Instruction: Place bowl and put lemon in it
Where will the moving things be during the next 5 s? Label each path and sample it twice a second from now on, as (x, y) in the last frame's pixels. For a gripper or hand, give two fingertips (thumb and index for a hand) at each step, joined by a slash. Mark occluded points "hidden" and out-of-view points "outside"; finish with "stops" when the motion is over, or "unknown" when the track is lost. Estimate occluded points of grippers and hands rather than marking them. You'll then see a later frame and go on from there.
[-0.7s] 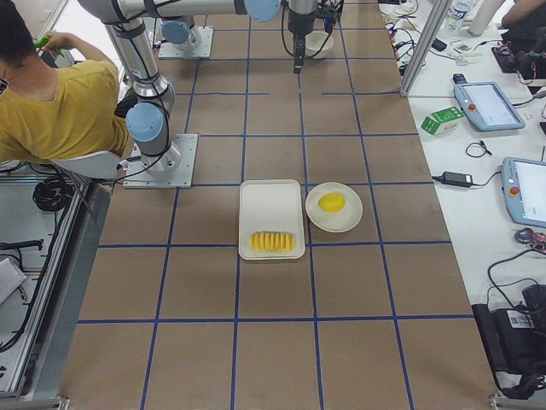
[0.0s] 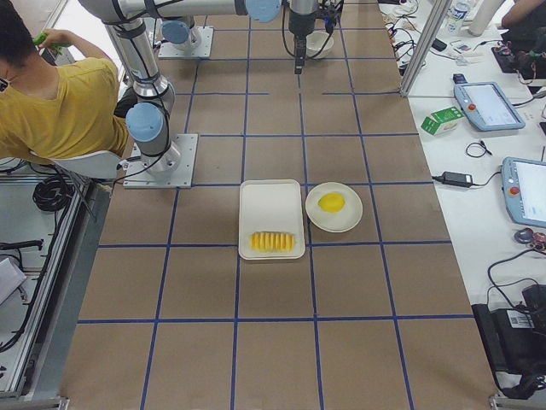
white bowl: (317, 44) hidden hidden hidden (317, 44) (317, 44) (317, 44) (316, 48) (314, 52) (310, 66) (304, 80)
yellow lemon: (332, 202) (332, 202) (332, 202) (332, 202) (332, 202) (332, 202) (332, 202) (331, 194) (331, 184) (329, 156) (326, 116)
person's left hand: (40, 46)/(36, 38) (42, 41)/(38, 37) (42, 35)/(37, 35) (17, 25)/(14, 28) (3, 19)/(0, 23) outside outside outside outside outside (46, 26)/(41, 27)
robot's left gripper: outside outside outside/(305, 6) (315, 21)/(314, 31) (318, 29)/(317, 38) (317, 39)/(317, 44) (318, 38)/(318, 38) (318, 35)/(318, 35) (315, 42)/(315, 42) (308, 64)/(308, 64) (302, 73)/(302, 73)
robot's right gripper: (298, 56)/(298, 73) (304, 71)/(303, 89) (317, 111)/(313, 130) (330, 147)/(329, 169) (337, 178)/(340, 200) (334, 188)/(338, 209) (329, 194)/(334, 215) (328, 198)/(332, 212) (328, 182)/(332, 196) (328, 151)/(331, 164) (325, 112)/(326, 123)

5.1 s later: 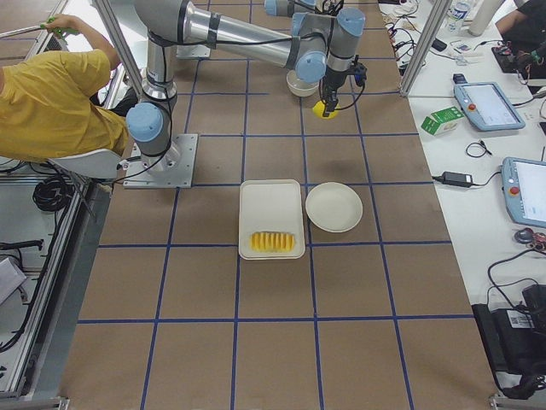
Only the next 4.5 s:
yellow lemon: (325, 109) (320, 86) (317, 74) (315, 71) (310, 76) (304, 80) stops
person's left hand: (46, 26)/(41, 27) (53, 22)/(48, 23) (55, 15)/(50, 14) (37, 19)/(31, 18) (6, 31)/(1, 32) outside outside outside outside outside
robot's left gripper: (302, 74)/(302, 74) (309, 56)/(310, 62) (304, 6)/(304, 15) outside outside outside outside outside outside outside
robot's right gripper: (324, 106)/(325, 117) (317, 81)/(318, 92) (312, 69)/(312, 79) (315, 67)/(314, 77) (308, 71)/(307, 81) (301, 77)/(300, 86) (301, 79)/(299, 88) (303, 70)/(301, 85) (313, 64)/(308, 80) (316, 74)/(310, 90)

